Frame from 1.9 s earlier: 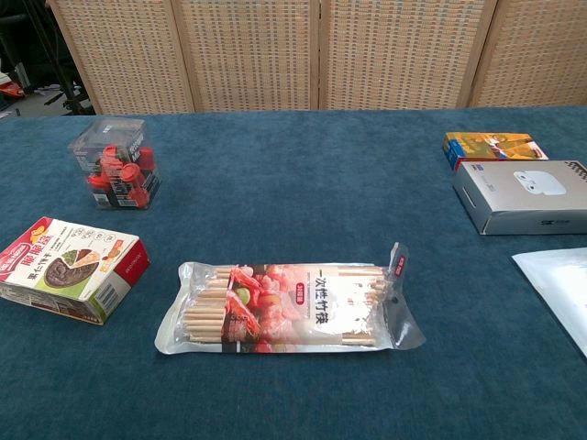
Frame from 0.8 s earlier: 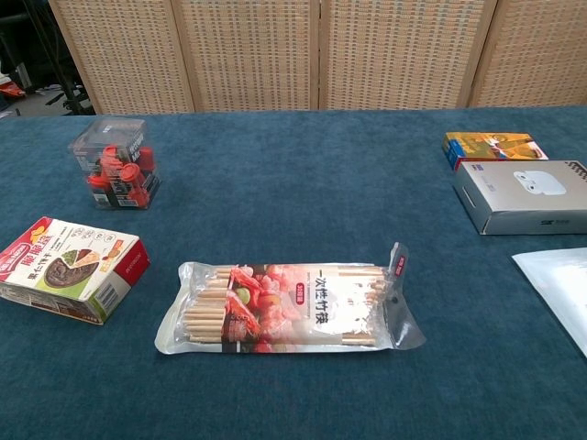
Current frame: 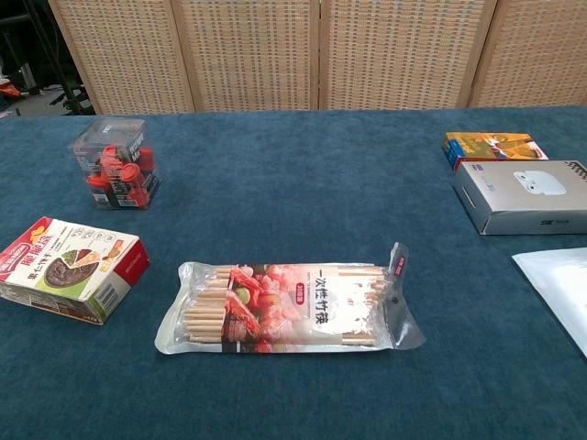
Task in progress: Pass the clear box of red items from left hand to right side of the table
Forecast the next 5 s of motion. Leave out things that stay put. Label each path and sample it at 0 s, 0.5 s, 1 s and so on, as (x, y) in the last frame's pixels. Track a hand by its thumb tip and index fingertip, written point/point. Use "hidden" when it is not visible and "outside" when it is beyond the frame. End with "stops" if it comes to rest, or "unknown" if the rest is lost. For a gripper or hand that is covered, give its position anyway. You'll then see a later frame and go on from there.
clear box of red items: (116, 164) (116, 164) (116, 164) (116, 164) (116, 164) (116, 164) (113, 163) (131, 144) (193, 130) (253, 155) (269, 176)
left robot hand: outside outside (15, 147)/(68, 67) (36, 157)/(89, 87) (71, 164)/(116, 101) (96, 177)/(136, 119) (91, 177)/(126, 120) (112, 159)/(143, 98) (175, 142)/(206, 83) (240, 167)/(267, 111) (256, 189)/(280, 134)

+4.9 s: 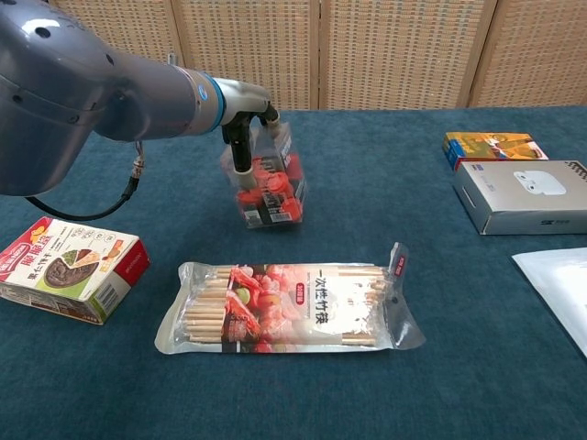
clear box of red items: (265, 175) (284, 179) (289, 179) stops
left robot hand: (251, 188)/(276, 133) (277, 192)/(296, 139) (281, 177)/(301, 116) (261, 145)/(282, 77) (172, 91)/(193, 19) (52, 68)/(64, 0) outside outside outside outside outside
right robot hand: outside outside outside outside outside outside outside outside (442, 181)/(391, 71) (318, 186)/(280, 97) (288, 189)/(260, 115)

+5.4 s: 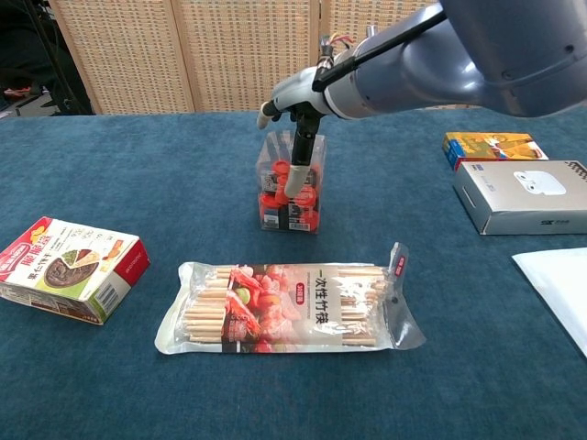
clear box of red items: (291, 181) (291, 181) (292, 184) (300, 184) (327, 171) (378, 157) (424, 160) (445, 169) stops
silver earbuds box: (530, 196) (530, 196) (530, 196) (530, 196) (530, 196) (530, 196) (535, 197) (542, 198) stops
right robot hand: (290, 194)/(260, 126) (296, 202)/(267, 131) (300, 201)/(273, 133) (309, 192)/(285, 132) (336, 178)/(311, 118) (386, 164)/(361, 106) (432, 166)/(408, 109) (453, 175)/(428, 121) (452, 180)/(423, 121) (464, 183)/(422, 102) (483, 187)/(423, 81)

